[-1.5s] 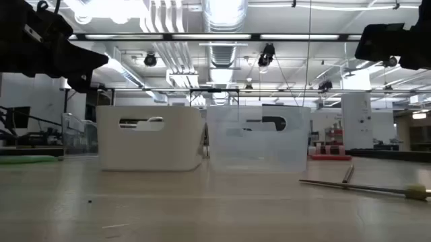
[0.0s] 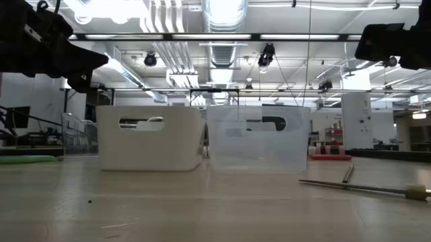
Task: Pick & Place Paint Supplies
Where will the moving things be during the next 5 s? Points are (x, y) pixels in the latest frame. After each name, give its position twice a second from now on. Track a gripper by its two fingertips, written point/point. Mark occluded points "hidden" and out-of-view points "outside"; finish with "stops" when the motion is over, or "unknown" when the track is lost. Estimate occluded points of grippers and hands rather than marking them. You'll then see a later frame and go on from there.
robot's right gripper: (396, 36)/(372, 37) (396, 36)/(372, 37) (368, 48)/(351, 48) (366, 41)/(350, 55) (339, 46)/(333, 59) (335, 11)/(329, 23) (288, 35)/(288, 44) (229, 61)/(230, 64) (205, 105)/(207, 105) (191, 119)/(194, 120) (189, 138)/(193, 138)

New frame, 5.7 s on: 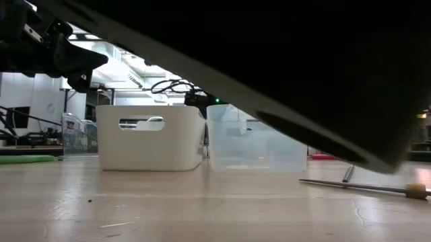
robot's right gripper: (193, 144)/(196, 144) (196, 150)/(198, 149) (197, 150)/(199, 149) (197, 149)/(198, 149) (197, 149)/(198, 149) (198, 149)/(199, 148) (200, 149)/(201, 149) (199, 147)/(200, 147) (199, 141)/(200, 141) (205, 147)/(206, 147) (218, 149)/(219, 149)

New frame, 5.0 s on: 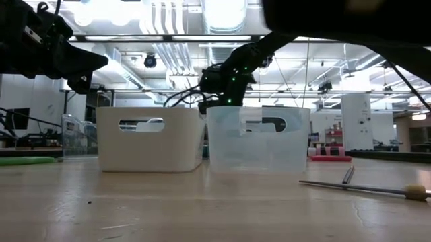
teal paint bottle: (210, 152) (213, 151) (215, 151) (217, 151) (218, 151) (218, 151) (218, 151) (223, 152) stops
robot's right gripper: (218, 149)/(219, 149) (225, 148)/(226, 149) (238, 150)/(239, 151) (247, 151)/(248, 152) (246, 151)/(247, 152) (244, 147)/(245, 148) (244, 144)/(244, 145) (238, 142)/(241, 145) (239, 154)/(237, 154) (242, 158)/(240, 158) (240, 159)/(240, 159)

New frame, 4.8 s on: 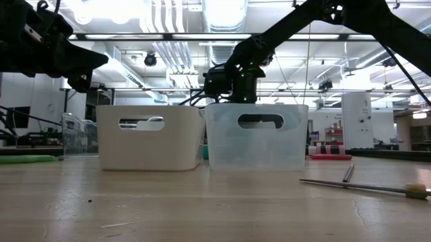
teal paint bottle: (224, 153) (224, 153) (224, 153) (224, 153) (224, 153) (224, 153) (226, 153) (232, 154) (238, 156) stops
robot's right gripper: (241, 159)/(240, 159) (240, 158)/(239, 158) (236, 130)/(236, 131) (230, 123)/(230, 123) (230, 132)/(229, 132) (229, 140)/(229, 140) (228, 151)/(228, 151) (234, 156)/(234, 157) (233, 156)/(234, 156) (233, 156)/(234, 156) (233, 152)/(233, 152)

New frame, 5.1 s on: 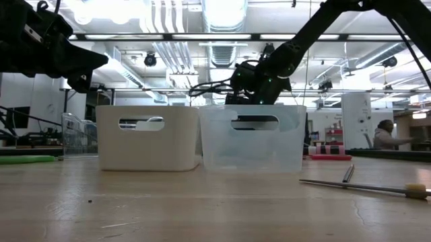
teal paint bottle: (238, 152) (225, 124) (194, 82) (171, 97) hidden hidden hidden hidden hidden hidden hidden
robot's right gripper: (233, 149)/(233, 149) (227, 115)/(227, 116) (205, 86)/(205, 90) (187, 105)/(189, 108) (187, 141)/(190, 142) (183, 137)/(186, 138) (180, 133)/(183, 134) (186, 120)/(189, 120) (196, 91)/(199, 91) (214, 85)/(217, 86) (213, 105)/(215, 105)

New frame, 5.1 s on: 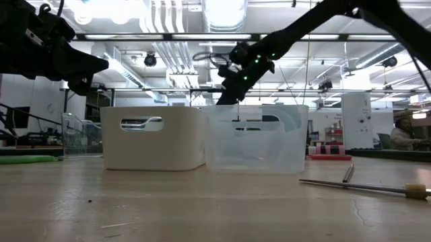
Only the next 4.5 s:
robot's right gripper: (213, 110)/(216, 111) (202, 123)/(204, 124) (201, 132)/(204, 133) (205, 143)/(207, 144) (206, 149)/(209, 151) (206, 149)/(209, 151) (207, 150)/(208, 150) (207, 148)/(208, 148) (209, 120)/(210, 122) (203, 99)/(203, 103)

